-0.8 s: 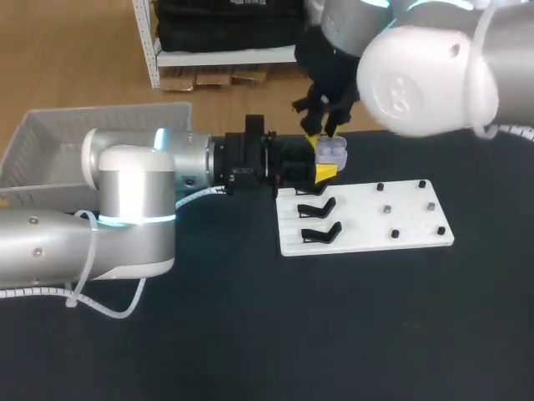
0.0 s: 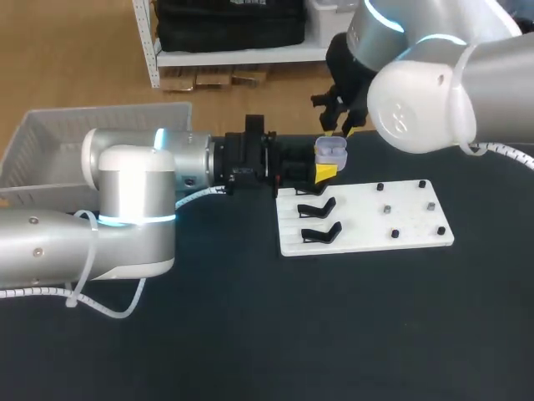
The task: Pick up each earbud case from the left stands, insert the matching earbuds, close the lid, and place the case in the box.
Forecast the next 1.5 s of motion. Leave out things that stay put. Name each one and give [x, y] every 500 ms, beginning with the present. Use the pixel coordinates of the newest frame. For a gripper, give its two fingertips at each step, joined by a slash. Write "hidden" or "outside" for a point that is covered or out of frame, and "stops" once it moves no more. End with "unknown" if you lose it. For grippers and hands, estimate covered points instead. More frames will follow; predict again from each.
purple earbud case: [331, 155] [331, 155] [331, 156] [293, 143]
robot's left gripper: [334, 159]/[335, 168] [334, 159]/[335, 168] [334, 159]/[335, 168] [301, 142]/[303, 152]
robot's right gripper: [330, 137]/[345, 135] [336, 143]/[352, 141] [343, 124]/[364, 126] [361, 136]/[402, 153]

